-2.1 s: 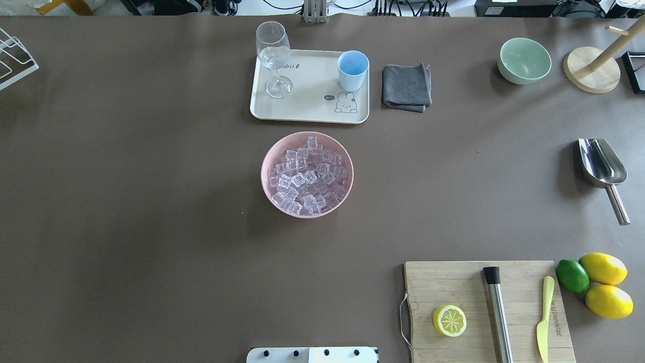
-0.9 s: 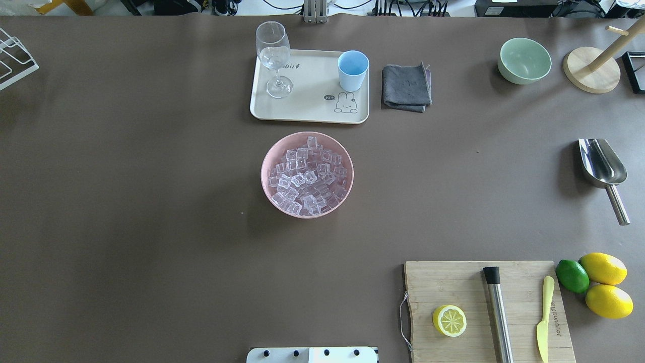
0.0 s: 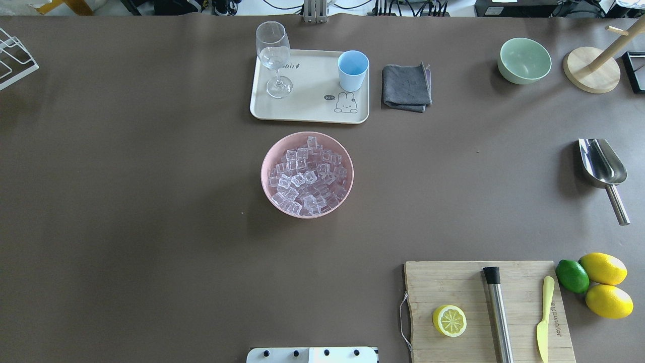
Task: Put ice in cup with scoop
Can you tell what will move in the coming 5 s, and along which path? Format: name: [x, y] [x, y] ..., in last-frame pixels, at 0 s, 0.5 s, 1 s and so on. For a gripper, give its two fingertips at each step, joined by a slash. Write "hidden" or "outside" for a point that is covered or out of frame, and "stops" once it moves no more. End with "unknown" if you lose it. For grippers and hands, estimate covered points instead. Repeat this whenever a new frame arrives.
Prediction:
metal scoop: [604, 173] [604, 173] [604, 173] [604, 173] [604, 173] [599, 166] [575, 154] [534, 146] [493, 138] [452, 141] [428, 146]
robot's left gripper: outside outside outside outside [17, 123]/[45, 141] [110, 139]/[129, 165] [179, 164]/[186, 201] [213, 180]/[216, 217] [242, 180]/[244, 216] [257, 176]/[260, 212] [266, 177]/[271, 212]
robot's right gripper: outside [628, 182]/outside [610, 197]/outside [602, 205]/[636, 207] [604, 207]/[616, 208] [600, 207]/[608, 207] [602, 188]/[610, 186] [587, 172]/[594, 167] [550, 171]/[555, 163] [492, 161]/[494, 152] [471, 160]/[473, 149]

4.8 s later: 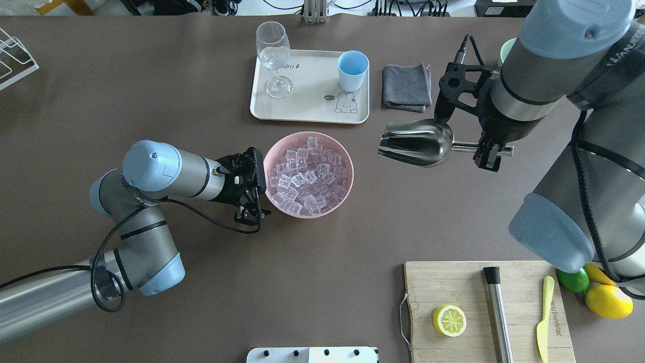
metal scoop: [431, 145] [424, 146] hidden [360, 165] [353, 171] [349, 176] [344, 181] [340, 185] [337, 182] [334, 179] [335, 174]
robot's right gripper: [481, 160]/[484, 150] [455, 163]/[458, 152] [425, 168]/[426, 158] [402, 175]/[403, 165] [396, 174]/[397, 164] [381, 178]/[381, 168] [387, 185]/[388, 175] [386, 193]/[388, 184] [380, 200]/[382, 191] stops

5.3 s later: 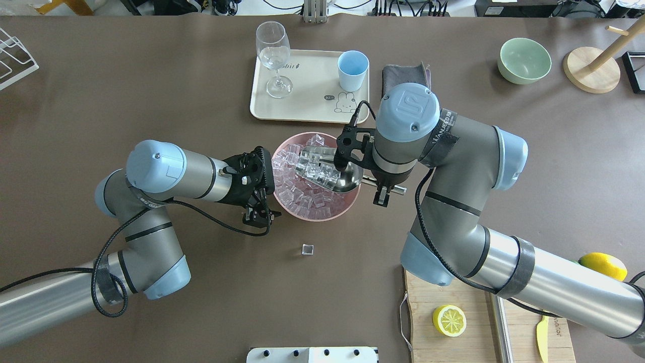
metal scoop: [337, 171] [359, 139] [390, 110] [397, 74] [397, 64] [397, 61] [394, 56] [389, 49] [389, 48] [388, 46] [464, 75]
robot's left gripper: [275, 178]/[280, 214] [273, 179]/[278, 215] [263, 182]/[268, 218] [254, 184]/[258, 221] [245, 186]/[248, 222] [225, 183]/[229, 220] [196, 166]/[203, 203] [128, 144]/[143, 173] [32, 91]/[59, 109] outside outside
robot's right gripper: [384, 191]/[386, 182] [397, 177]/[400, 170] [424, 145]/[430, 139] [422, 113]/[429, 109] [421, 102]/[428, 98] [432, 97]/[439, 92] [436, 82]/[442, 76] [439, 79]/[446, 73] [437, 77]/[443, 70] [443, 85]/[450, 79] [507, 122]/[515, 117]

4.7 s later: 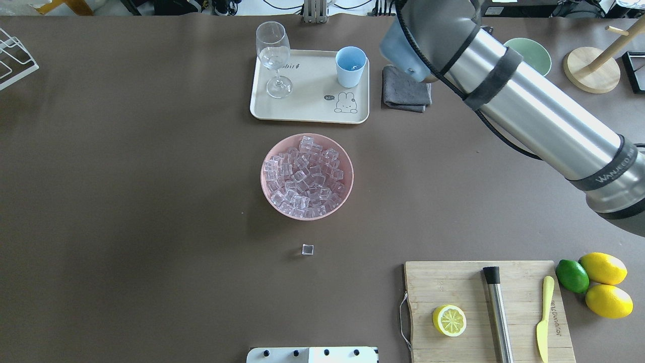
metal scoop: hidden [480, 83] [553, 122] [589, 150] [606, 165] [611, 168] [613, 172] [610, 177] stops
robot's right gripper: [457, 94]/[464, 88] [527, 136]/[536, 132] [571, 173]/[580, 171] [607, 201]/[616, 200] [614, 210]/[623, 209] [614, 212]/[622, 212] [619, 211]/[629, 211] [626, 203]/outside outside outside outside

